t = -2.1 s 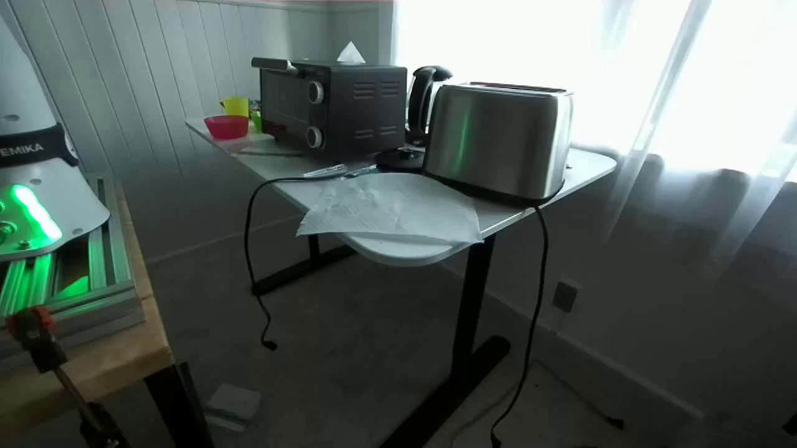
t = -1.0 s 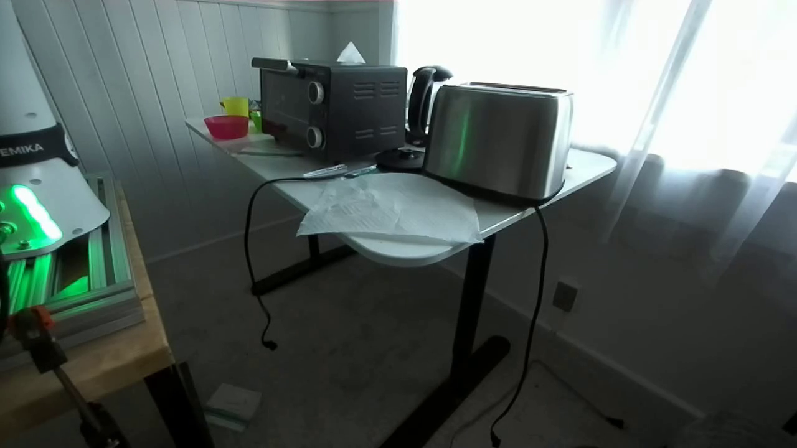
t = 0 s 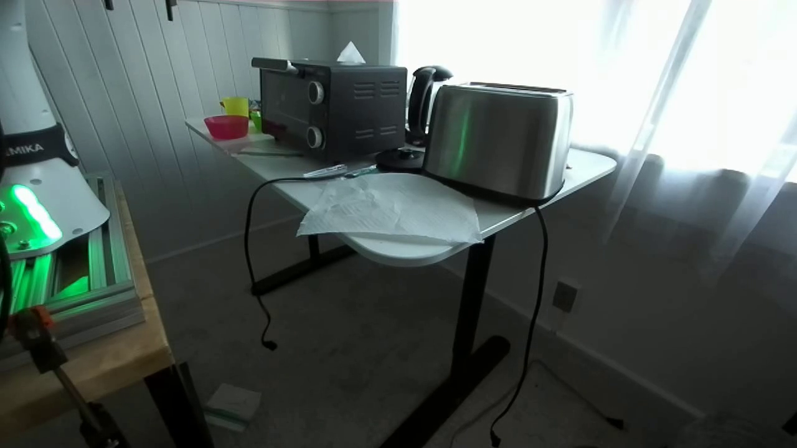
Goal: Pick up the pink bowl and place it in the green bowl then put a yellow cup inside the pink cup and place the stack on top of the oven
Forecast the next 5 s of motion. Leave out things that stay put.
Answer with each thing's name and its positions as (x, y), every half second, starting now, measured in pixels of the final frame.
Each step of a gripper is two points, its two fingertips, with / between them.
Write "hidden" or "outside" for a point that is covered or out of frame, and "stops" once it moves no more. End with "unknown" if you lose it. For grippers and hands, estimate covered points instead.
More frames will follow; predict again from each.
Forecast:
gripper: (168, 20)/(113, 10) (163, 22)/(108, 11) (141, 45)/(92, 40) (143, 48)/(95, 43) (153, 49)/(109, 48) (180, 69)/(142, 75) (204, 86)/(171, 94) (209, 101)/(178, 109) (213, 112)/(183, 118) (211, 122)/(189, 127) (207, 127)/(200, 128)

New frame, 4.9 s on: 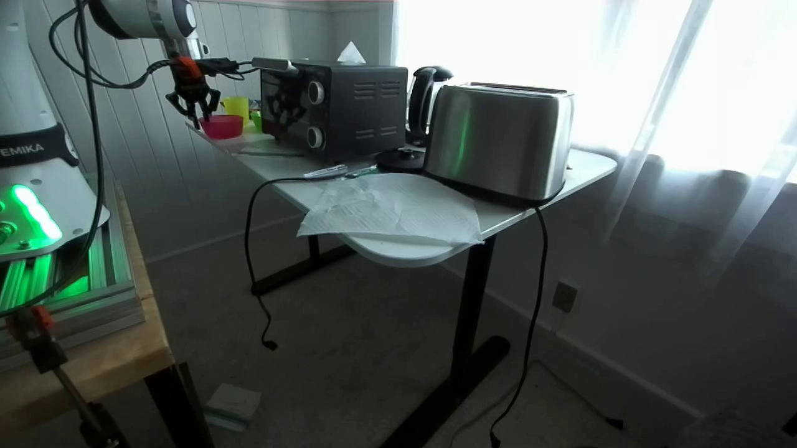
pink bowl: (222, 126) (228, 121) (244, 107) (248, 97) (254, 94) (263, 100) (271, 107) (271, 112) stops
gripper: (208, 126)/(197, 128) (208, 121)/(207, 121) (223, 107)/(222, 107) (229, 97)/(228, 97) (232, 93)/(231, 93) (245, 102)/(244, 103) (254, 106)/(253, 106) (255, 109)/(254, 109) (255, 113)/(252, 114) (261, 109)/(245, 114) (254, 96)/(229, 104)

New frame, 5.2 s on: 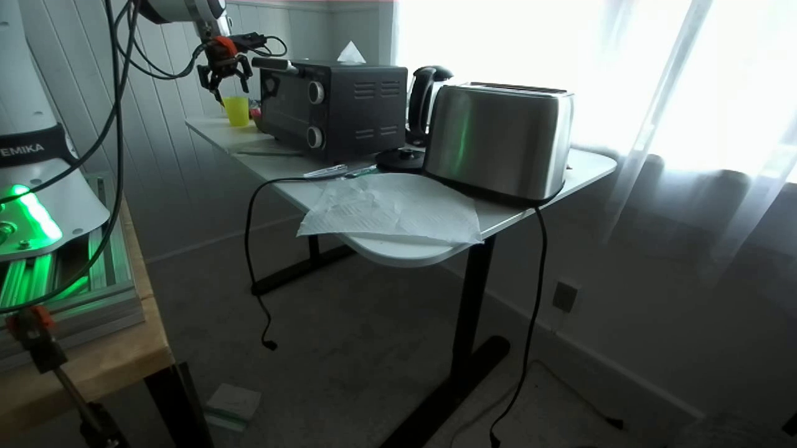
yellow cup: (237, 111) (237, 111) (237, 111) (236, 111) (240, 105) (252, 91) (263, 84) (259, 98) (254, 108) stops
gripper: (244, 92)/(219, 100) (230, 87)/(206, 96) (232, 94)/(208, 103) (226, 106)/(213, 111) (223, 107)/(222, 108) (241, 88)/(240, 89) (255, 87)/(254, 87) (249, 100)/(248, 100) (249, 105)/(242, 107) (255, 102)/(232, 107) (252, 106)/(225, 111)

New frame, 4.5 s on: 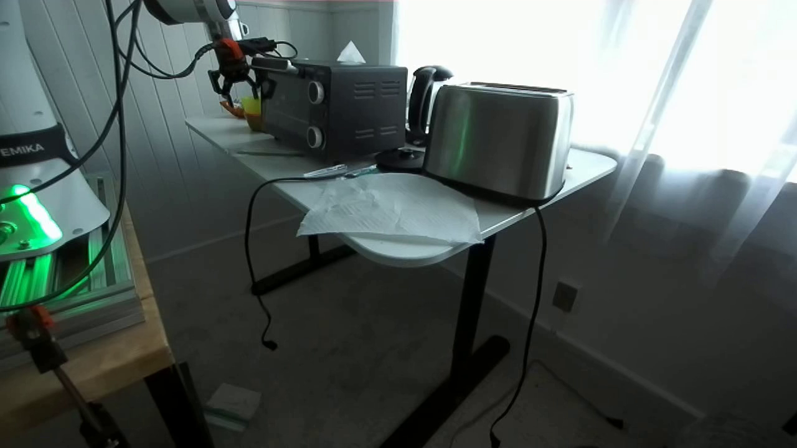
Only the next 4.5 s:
pink bowl: (267, 119) (267, 119) (267, 119) (260, 120) (261, 116) (268, 84) (275, 56) (283, 50) (292, 44) (298, 40)
yellow cup: (254, 113) (254, 113) (254, 113) (249, 113) (251, 109) (258, 75) (265, 44) (272, 36) (280, 28) (285, 22)
green bowl: (267, 123) (267, 123) (267, 123) (260, 123) (261, 120) (268, 88) (275, 59) (283, 53) (292, 48) (298, 44)
gripper: (255, 101)/(232, 106) (252, 107)/(224, 112) (248, 115)/(228, 118) (241, 118)/(236, 119) (241, 115)/(239, 115) (251, 85)/(249, 86) (260, 45)/(257, 46) (264, 24)/(261, 25) (274, 30)/(271, 31) (281, 38)/(272, 40)

